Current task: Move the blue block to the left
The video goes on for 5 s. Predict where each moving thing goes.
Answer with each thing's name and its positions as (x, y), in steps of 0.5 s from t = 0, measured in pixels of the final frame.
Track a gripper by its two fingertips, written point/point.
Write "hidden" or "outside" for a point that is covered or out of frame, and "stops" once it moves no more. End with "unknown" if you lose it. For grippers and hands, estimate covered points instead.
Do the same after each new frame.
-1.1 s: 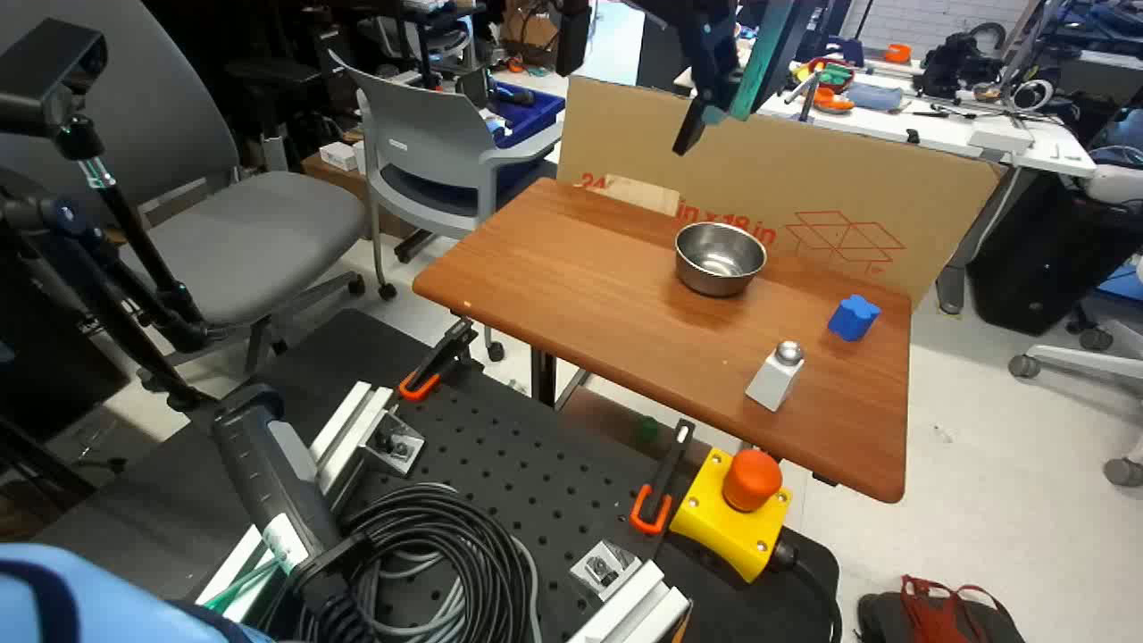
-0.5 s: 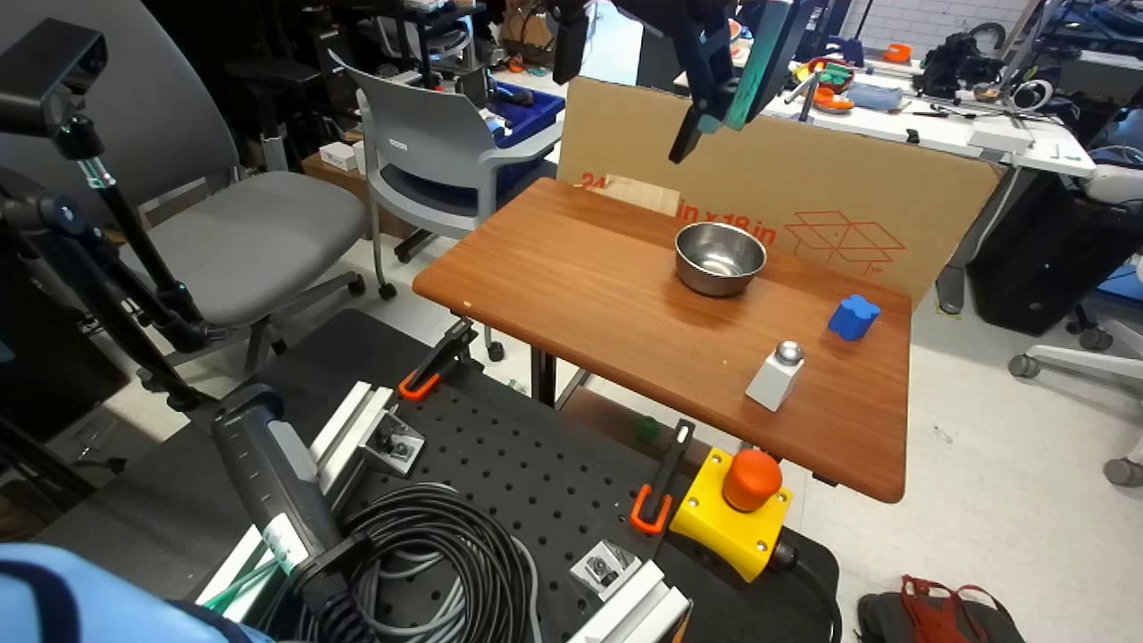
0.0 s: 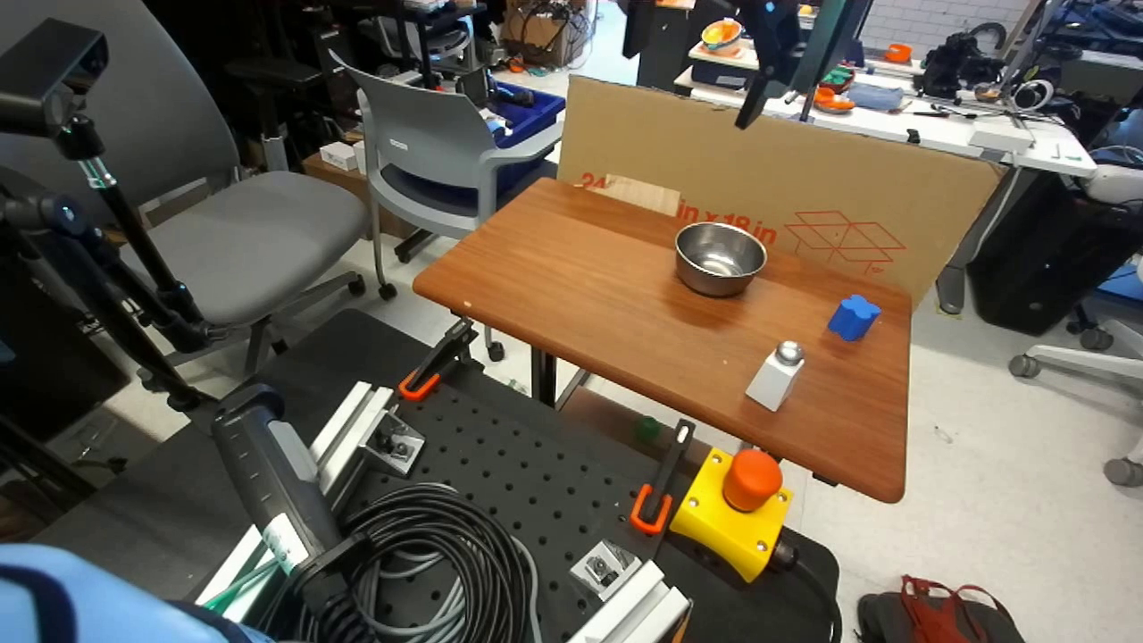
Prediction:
blue star block: (854, 318) (854, 318) (854, 318) (854, 318) (854, 318) (851, 316) (817, 291) (742, 233) (677, 216) (629, 260) (593, 292)
gripper: (745, 119)/(642, 57) (916, 184)/(812, 135) (984, 242)/(885, 194) (971, 300)/(888, 253) (937, 329)/(864, 285) (882, 331)/(824, 297) (860, 311)/(832, 295) (813, 217)/(782, 202) (650, 226)/(621, 215) (600, 263)/(571, 255) (611, 291)/(583, 284)

